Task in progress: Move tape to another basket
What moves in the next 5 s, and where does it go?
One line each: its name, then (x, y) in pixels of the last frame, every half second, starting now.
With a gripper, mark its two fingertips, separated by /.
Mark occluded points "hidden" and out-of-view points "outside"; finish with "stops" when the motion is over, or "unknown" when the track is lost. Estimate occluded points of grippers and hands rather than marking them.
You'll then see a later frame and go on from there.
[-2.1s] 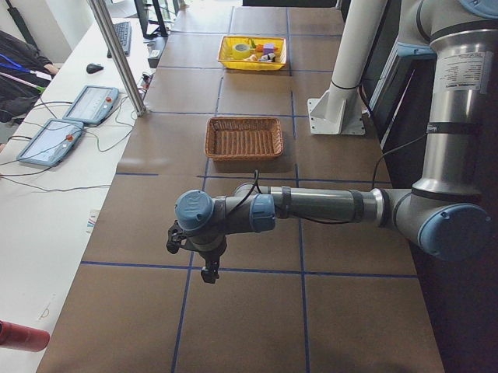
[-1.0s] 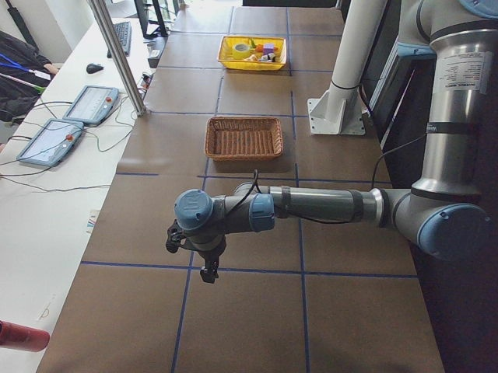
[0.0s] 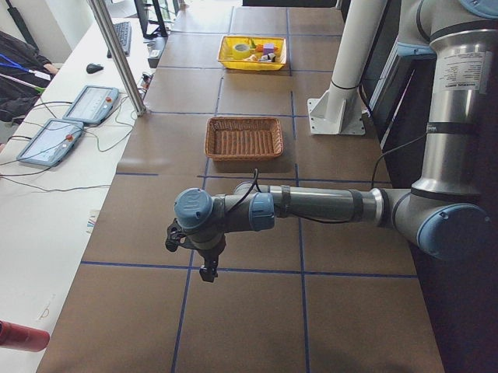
yellow tape roll: (241, 51) (241, 51) (241, 51) (241, 51) (241, 51) (241, 51) (241, 51) (241, 51) (241, 51) (238, 46) (232, 41)
robot's left gripper: (216, 275)/(223, 247) (216, 275)/(223, 246) (216, 275)/(224, 247) (215, 274)/(223, 246) (215, 273)/(223, 245) (214, 272)/(222, 244) (214, 272)/(221, 243) (214, 272)/(221, 243) (213, 271)/(221, 243) (212, 270)/(220, 242) (205, 254)/(214, 227)
robot's right gripper: (249, 2)/outside (242, 9)/(242, 5) (237, 25)/(238, 19) (239, 37)/(239, 30) (239, 46)/(239, 40) (241, 49)/(241, 43) (244, 52)/(244, 45) (244, 53)/(244, 46) (244, 52)/(244, 50) (240, 45)/(240, 44) (234, 41)/(234, 40)

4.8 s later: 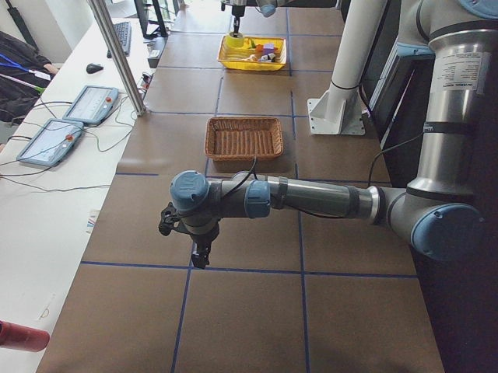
yellow tape roll: (234, 40) (232, 43) (234, 47) (251, 48) (267, 49) (278, 46) (281, 46) (288, 49) (291, 51) (293, 54) (294, 55)
robot's left gripper: (207, 263)/(216, 235) (201, 232)/(210, 207) (214, 188)/(216, 166) (231, 143)/(227, 121) (247, 113)/(238, 91) (271, 77)/(261, 57) (286, 59)/(275, 42) (288, 56)/(277, 39) (288, 55)/(277, 39) (291, 54)/(281, 38) (291, 53)/(282, 39)
robot's right gripper: (237, 41)/(237, 40) (232, 46)/(233, 45) (237, 52)/(238, 52) (248, 58)/(249, 60) (268, 59)/(269, 61) (282, 57)/(282, 60) (283, 58)/(284, 61) (289, 61)/(290, 64) (294, 65)/(295, 68) stops

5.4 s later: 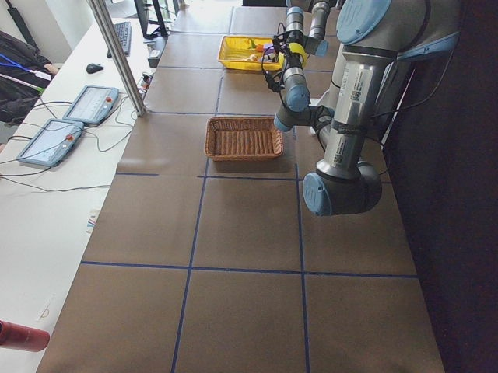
yellow tape roll: (294, 55) (292, 60) (290, 63) hidden hidden (246, 124) (243, 132) (244, 137) stops
robot's left gripper: (288, 48)/(286, 45) (288, 47)/(288, 47) (281, 59)/(281, 59) (268, 81)/(268, 81) (257, 98)/(257, 98) (248, 114)/(248, 114) (243, 126)/(243, 126) (246, 131)/(246, 131) (244, 133)/(245, 123) (247, 128)/(249, 113) (234, 153)/(239, 136)
robot's right gripper: (294, 62)/(297, 74) (293, 60)/(297, 75) (283, 61)/(286, 75) (262, 70)/(263, 76) (241, 71)/(241, 68) (232, 62)/(231, 53) (229, 44)/(227, 35) (231, 34)/(229, 25) (237, 26)/(234, 19) (246, 18)/(243, 12) (252, 12)/(250, 7)

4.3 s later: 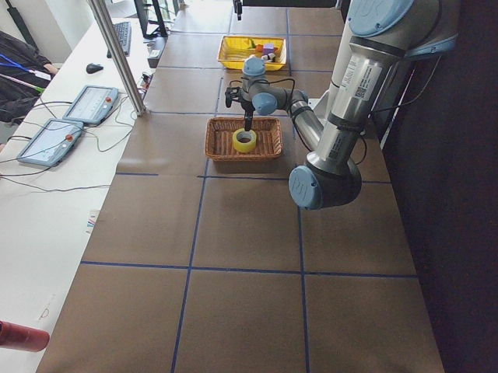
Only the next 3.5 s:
robot's left gripper: (248, 131)/(249, 115) (241, 137)/(244, 121) (227, 173)/(234, 155) (221, 229)/(230, 206) (224, 265)/(231, 238) (227, 279)/(233, 251) stops
robot's right gripper: (241, 23)/(238, 16) (250, 14)/(248, 8) (251, 10)/(249, 5) stops

